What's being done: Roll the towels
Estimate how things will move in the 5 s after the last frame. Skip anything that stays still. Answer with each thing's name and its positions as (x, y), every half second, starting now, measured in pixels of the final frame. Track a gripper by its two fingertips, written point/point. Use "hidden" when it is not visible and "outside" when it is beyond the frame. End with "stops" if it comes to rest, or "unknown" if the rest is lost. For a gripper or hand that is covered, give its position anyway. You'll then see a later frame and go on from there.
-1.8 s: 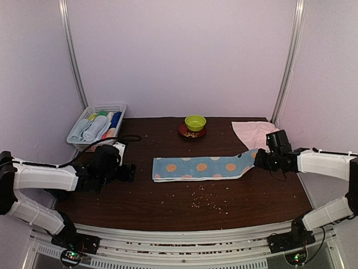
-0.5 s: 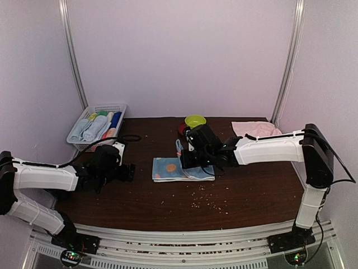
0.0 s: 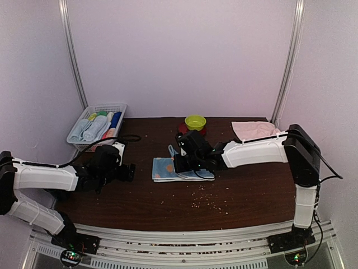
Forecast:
left gripper: (134, 165)/(132, 181) (134, 165)/(132, 181) (149, 163)/(143, 177) (164, 162)/(155, 174) (167, 159)/(165, 163) (167, 161)/(166, 164) (168, 163)/(166, 165) (168, 163)/(167, 165) (167, 163)/(166, 166) (164, 163)/(164, 166) (163, 157)/(162, 160)
right gripper: (174, 161)/(176, 170) (165, 166)/(168, 174) (184, 161)/(188, 170) (204, 156)/(208, 165) (207, 157)/(211, 167) (206, 159)/(210, 169) (205, 163)/(209, 173) stops

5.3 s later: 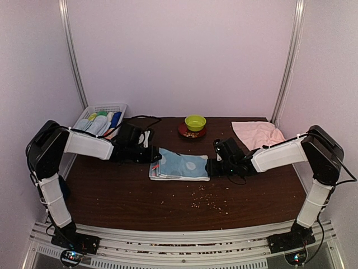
blue polka-dot towel: (180, 166) (177, 165) (176, 166) (176, 166) (176, 167) (177, 167) (177, 167) (177, 167) (178, 167) (173, 179) (172, 180)
left gripper: (162, 155)/(161, 159) (160, 154)/(159, 157) (156, 157)/(154, 161) (162, 148)/(158, 157) (164, 151)/(160, 161) (165, 155)/(162, 166) (166, 151)/(162, 163) (157, 157)/(153, 172) (149, 167)/(145, 183) (142, 168)/(140, 184) (142, 167)/(139, 183)
right gripper: (205, 166)/(209, 175) (205, 168)/(208, 176) (205, 168)/(208, 176) (199, 164)/(203, 173) (193, 158)/(199, 166) (188, 151)/(195, 158) (192, 150)/(198, 156) (198, 150)/(202, 162) (193, 160)/(201, 173) (178, 189)/(189, 201) (166, 161)/(174, 174)

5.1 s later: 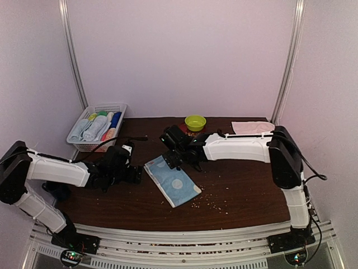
blue polka-dot towel: (172, 180) (172, 180) (177, 169) (181, 163) (181, 163) (181, 163) (181, 163) (182, 163) (197, 160) stops
left gripper: (142, 167)/(139, 183) (142, 169)/(139, 184) (143, 169)/(139, 185) (153, 172)/(148, 186) (168, 176)/(165, 188) (171, 180)/(168, 191) (169, 182)/(167, 195) (168, 182)/(167, 196) (162, 169)/(163, 199) (163, 169)/(164, 200) (164, 171)/(165, 201)
right gripper: (164, 156)/(172, 169) (161, 160)/(169, 173) (173, 150)/(178, 162) (190, 149)/(195, 162) (208, 158)/(215, 172) (203, 160)/(209, 174) (183, 147)/(188, 162) (184, 145)/(188, 159) (204, 142)/(208, 156) (207, 147)/(211, 161) (206, 162)/(211, 176)

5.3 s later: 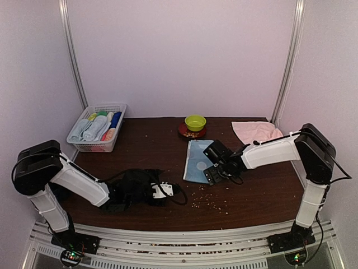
blue polka-dot towel: (200, 162) (203, 165) (204, 165) (203, 166) (202, 167) (200, 170) (198, 175) (196, 177) (196, 177) (196, 178) (195, 181)
left gripper: (164, 171)/(166, 202) (182, 177)/(180, 203) (195, 176)/(194, 193) (195, 179)/(194, 193) (194, 182)/(193, 193) (191, 186)/(189, 194) (185, 191)/(183, 196) (183, 193)/(182, 197) (183, 193)/(182, 197) (176, 196)/(176, 205) (174, 196)/(171, 202)
right gripper: (205, 171)/(211, 185) (213, 165)/(219, 181) (222, 154)/(227, 171) (221, 158)/(228, 175) (220, 163)/(229, 178) (215, 179)/(226, 192) (208, 204)/(220, 213) (200, 205)/(211, 218) (190, 204)/(201, 215) (187, 203)/(199, 214) (203, 206)/(212, 215)

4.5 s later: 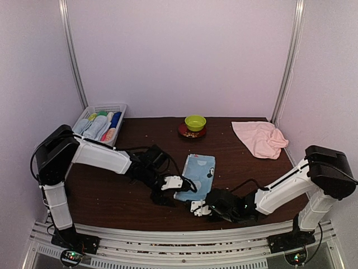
blue polka-dot towel: (196, 178) (195, 181) (195, 182) (194, 182) (195, 181) (196, 180) (196, 179) (198, 183) (199, 187) stops
left gripper: (176, 196)/(175, 206) (174, 196)/(171, 202) (174, 197)/(172, 202) (171, 199)/(169, 206) (176, 198)/(173, 205) (178, 195)/(176, 200) (179, 193)/(177, 196) (179, 196)/(178, 199) (180, 199)/(179, 201) (182, 199)/(180, 202) (184, 196)/(182, 199)
right gripper: (187, 203)/(199, 214) (204, 206)/(212, 215) (199, 203)/(207, 212) (196, 204)/(205, 211) (199, 201)/(205, 206) (200, 200)/(206, 204) (201, 200)/(206, 203) (202, 204)/(207, 208) stops

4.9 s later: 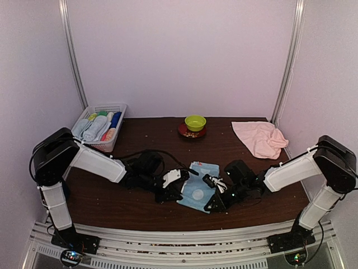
left gripper: (183, 197)/(182, 200) (185, 195)/(183, 198) (186, 194)/(184, 197) (186, 194)/(184, 197) (184, 196)/(182, 199) (180, 200)/(177, 206) (178, 199)/(174, 209) (182, 193)/(179, 203) (186, 193)/(184, 202) (187, 197)/(185, 205) (188, 200)/(185, 208)
right gripper: (204, 208)/(208, 211) (203, 201)/(206, 204) (202, 197)/(204, 201) (203, 200)/(205, 203) (203, 200)/(205, 203) (202, 200)/(204, 203) (202, 200)/(204, 203) (202, 200)/(204, 203) (202, 200)/(204, 203) (208, 193)/(208, 199) (213, 186)/(213, 195)

